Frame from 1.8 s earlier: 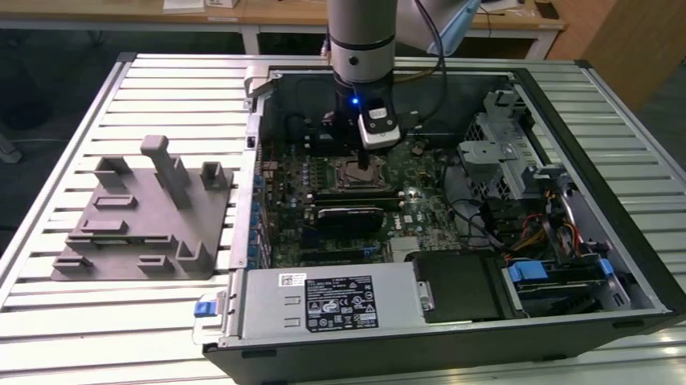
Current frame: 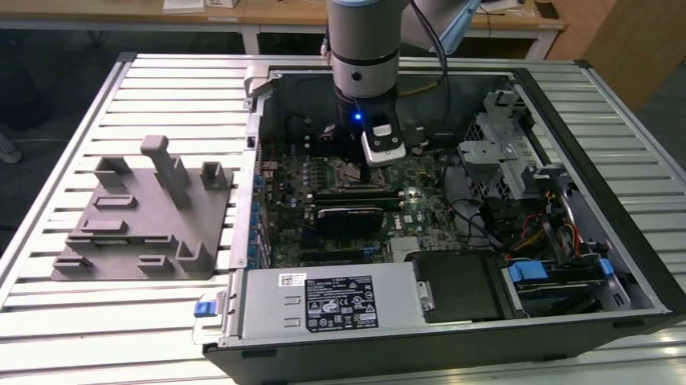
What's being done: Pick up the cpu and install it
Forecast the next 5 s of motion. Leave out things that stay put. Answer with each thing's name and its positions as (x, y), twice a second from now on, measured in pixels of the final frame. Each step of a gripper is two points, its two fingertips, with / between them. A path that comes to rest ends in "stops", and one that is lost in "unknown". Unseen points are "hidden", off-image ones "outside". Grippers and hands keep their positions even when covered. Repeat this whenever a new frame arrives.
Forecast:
metal CPU socket lever: (371, 181) (369, 182) (367, 184) (366, 185) (364, 186) (363, 187) stops
gripper: (366, 185)/(365, 184) (365, 184)/(364, 184) (360, 186)/(360, 186) (354, 188)/(354, 188) (353, 191)/(352, 191) (351, 191)/(350, 191) (349, 191)/(349, 191) (346, 191)/(346, 191) (344, 191)/(343, 191) stops

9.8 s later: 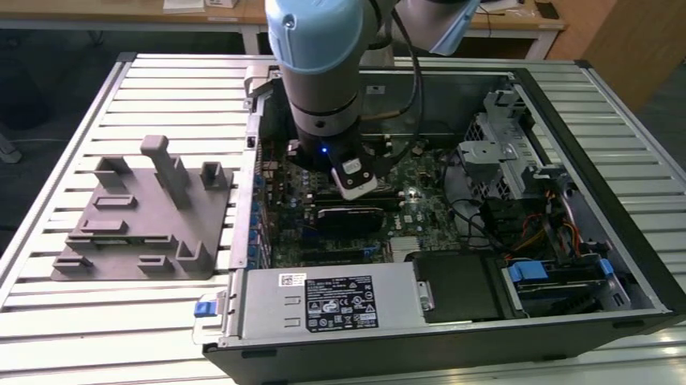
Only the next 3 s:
gripper: (335, 183)/(334, 183) (336, 180)/(336, 180) (345, 181)/(344, 181) (353, 181)/(353, 181) (358, 179)/(357, 179) (362, 178)/(361, 178) (363, 176)/(362, 176)

